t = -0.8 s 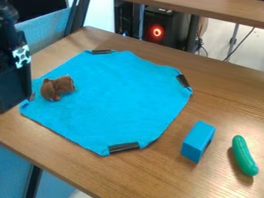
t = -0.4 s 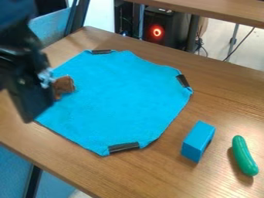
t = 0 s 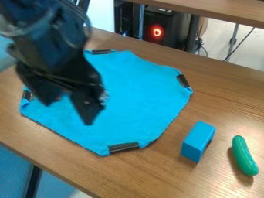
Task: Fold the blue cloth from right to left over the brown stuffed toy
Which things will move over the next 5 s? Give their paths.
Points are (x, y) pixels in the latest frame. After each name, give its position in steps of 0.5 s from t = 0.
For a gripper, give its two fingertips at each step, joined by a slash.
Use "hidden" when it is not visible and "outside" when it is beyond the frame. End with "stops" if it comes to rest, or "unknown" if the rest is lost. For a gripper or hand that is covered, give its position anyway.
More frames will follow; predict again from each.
blue cloth: (106, 100) (106, 100) (106, 100) (106, 100) (106, 100) (106, 100) (106, 100) (105, 101) (104, 102) (100, 103) (91, 106)
black robot gripper: (88, 125)/(47, 105) (142, 116)/(99, 107) (181, 94)/(144, 94) (201, 85)/(170, 88) (205, 86)/(181, 89) (196, 84)/(180, 86) (186, 80)/(175, 79) (180, 87)/(172, 86) (176, 85)/(169, 85) (157, 73)/(151, 73) (115, 70)/(108, 70)

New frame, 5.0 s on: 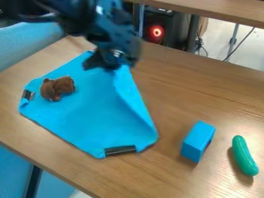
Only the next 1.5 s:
blue cloth: (91, 106) (81, 100) (69, 100) (60, 104)
black robot gripper: (115, 70)/(108, 70) (74, 57)/(66, 58) (46, 54)/(37, 56) (31, 61)/(22, 60)

